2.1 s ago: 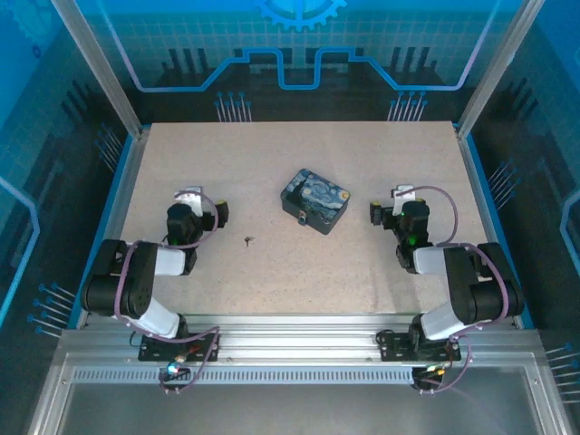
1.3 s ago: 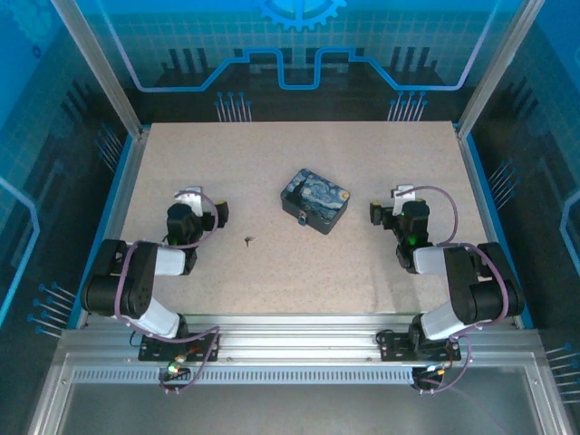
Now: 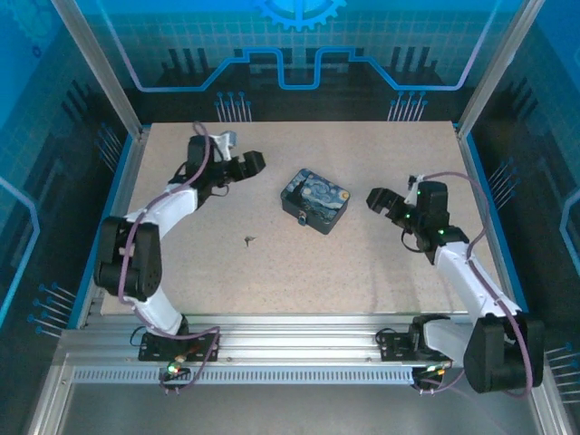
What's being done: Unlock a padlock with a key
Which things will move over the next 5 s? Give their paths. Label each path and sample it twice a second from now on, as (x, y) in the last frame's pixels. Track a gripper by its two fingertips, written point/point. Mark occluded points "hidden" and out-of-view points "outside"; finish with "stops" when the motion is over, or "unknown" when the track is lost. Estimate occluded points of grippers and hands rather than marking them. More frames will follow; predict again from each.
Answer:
small blue padlock: (302, 220) (302, 220) (314, 227) (321, 232) (308, 230) stops
robot's left gripper: (241, 163)/(262, 158) (284, 181)/(301, 176) (294, 195)/(309, 191) (289, 209)/(305, 203) (274, 207)/(291, 201) (273, 201)/(290, 194) (274, 195)/(292, 188) (244, 206)/(264, 200) (235, 233)/(252, 227) (241, 230)/(253, 226) (243, 232)/(252, 229)
robot's right gripper: (374, 192)/(396, 207) (360, 213)/(382, 227) (354, 209)/(373, 222) (336, 198)/(353, 207) (321, 197)/(339, 205) (319, 194)/(337, 202) (319, 195)/(338, 204) (327, 191)/(348, 198) (302, 232)/(323, 230) (297, 245)/(319, 241) (301, 246)/(323, 243)

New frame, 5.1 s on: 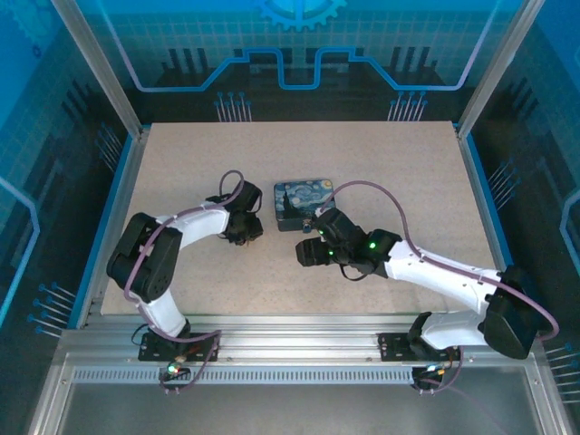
small metal key: (249, 240) hidden hidden hidden hidden hidden hidden (305, 224) (305, 224) (301, 217) (304, 211)
robot's left gripper: (243, 233)/(252, 230) (246, 233)/(249, 233) (247, 229)/(247, 229) (265, 203)/(265, 203) (283, 210)/(283, 210) (287, 208)/(287, 208) (285, 206)/(292, 204) (275, 200)/(293, 195) (294, 199)/(299, 196) (306, 196)/(301, 192) (312, 201)/(307, 199)
robot's right gripper: (301, 246)/(323, 243) (303, 248)/(325, 245) (307, 247)/(330, 244) (311, 230)/(327, 231) (295, 221)/(304, 223) (289, 219)/(295, 220) (295, 222)/(295, 222) (312, 220)/(312, 220) (310, 228)/(310, 228) (305, 218)/(306, 218) (306, 209)/(306, 209)

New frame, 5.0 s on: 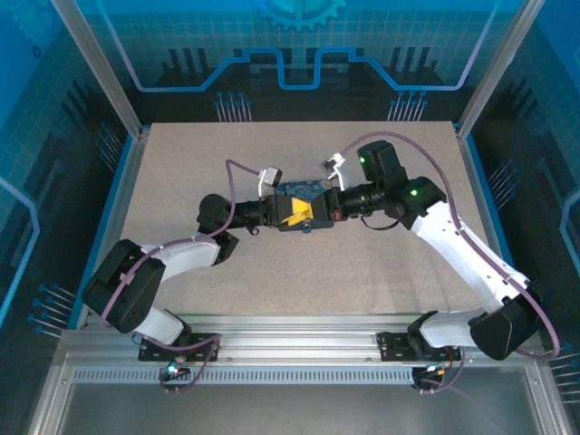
small metal key: (304, 211) (308, 204) (310, 203) (309, 207) (307, 212) (305, 217) (308, 221) (312, 225) stops
robot's left gripper: (312, 201)/(308, 199) (311, 201)/(308, 200) (308, 199)/(308, 198) (307, 199)/(307, 199) (313, 202)/(313, 202) (299, 213)/(299, 213) (305, 225)/(305, 225) (309, 225)/(309, 225) stops
robot's right gripper: (306, 209)/(306, 209) (313, 203)/(313, 203) (316, 204)/(316, 204) (321, 211)/(321, 211) (337, 228)/(344, 230) (340, 230)/(353, 232) (335, 210)/(342, 211) (323, 214)/(327, 213) (315, 219)/(317, 218) stops

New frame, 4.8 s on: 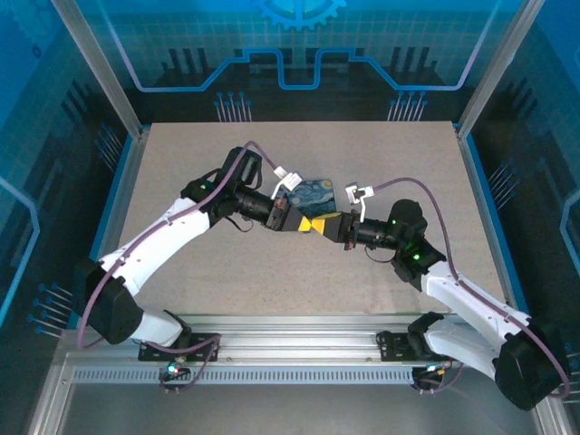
small metal key: (312, 226) (314, 219) (313, 214) (313, 209) (316, 206) (318, 209) (319, 212) (319, 211) (321, 210) (323, 210) (334, 208)
robot's left gripper: (309, 225)/(309, 225) (300, 219)/(306, 221) (297, 199)/(305, 198) (307, 190)/(312, 189) (312, 192)/(314, 192) (315, 197)/(315, 197) (315, 201)/(315, 201) (315, 201)/(315, 201) (316, 201)/(316, 201) (316, 200)/(316, 200) (283, 191)/(295, 188)
robot's right gripper: (314, 218)/(314, 218) (320, 216)/(320, 216) (324, 204)/(325, 204) (320, 202)/(320, 202) (323, 201)/(324, 201) (323, 203)/(326, 203) (324, 207)/(328, 206) (321, 208)/(323, 207) (322, 208)/(323, 207) (323, 207)/(323, 207) (344, 205)/(344, 205)

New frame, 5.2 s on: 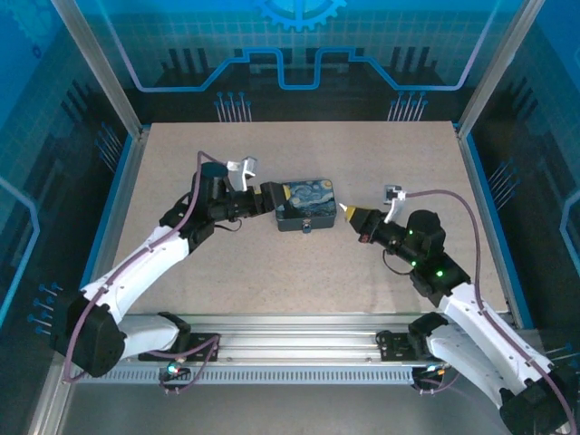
blue Starry Night tin box: (305, 206) (305, 206) (305, 206) (312, 210) (319, 213) stops
small blue padlock: (306, 229) (306, 229) (306, 229) (311, 233) (316, 236) stops
small metal key: (344, 208) (353, 192) hidden hidden hidden hidden hidden hidden hidden hidden hidden
robot's left gripper: (271, 193)/(287, 189) (258, 198)/(278, 191) (271, 182)/(289, 176) (287, 187)/(303, 184) (285, 192)/(303, 189) (293, 233)/(312, 236) (300, 238)/(319, 243) (307, 238)/(326, 244) (307, 236)/(328, 246) (307, 236)/(329, 247) (311, 234)/(333, 245)
robot's right gripper: (351, 205)/(351, 205) (359, 191)/(360, 191) (361, 193)/(361, 193) (364, 192)/(364, 192) (366, 195)/(366, 195) (367, 193)/(368, 193) (356, 188)/(357, 188) (349, 187)/(349, 187) (346, 184)/(347, 184) (370, 190)/(370, 190) (363, 197)/(363, 197)

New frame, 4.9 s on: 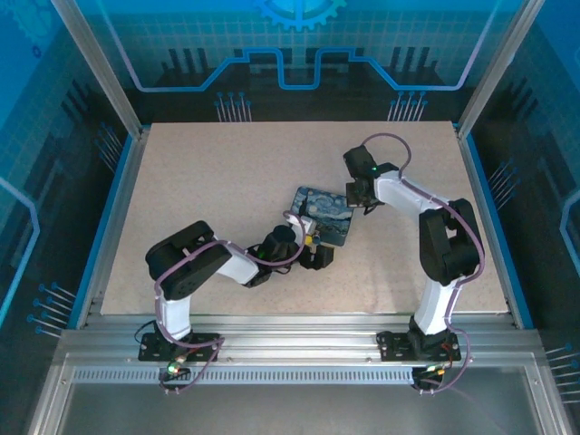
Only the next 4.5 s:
robot's left gripper: (310, 235)/(332, 245) (313, 234)/(330, 243) (314, 235)/(331, 244) (312, 234)/(326, 240) (310, 235)/(323, 240) (315, 235)/(328, 240) (314, 234)/(326, 238) (315, 236)/(324, 238) (312, 237)/(316, 238) (310, 238)/(312, 239)
robot's right gripper: (363, 197)/(363, 197) (361, 196)/(362, 196) (358, 195)/(358, 195) (357, 195)/(358, 195) (355, 196)/(355, 196) stops

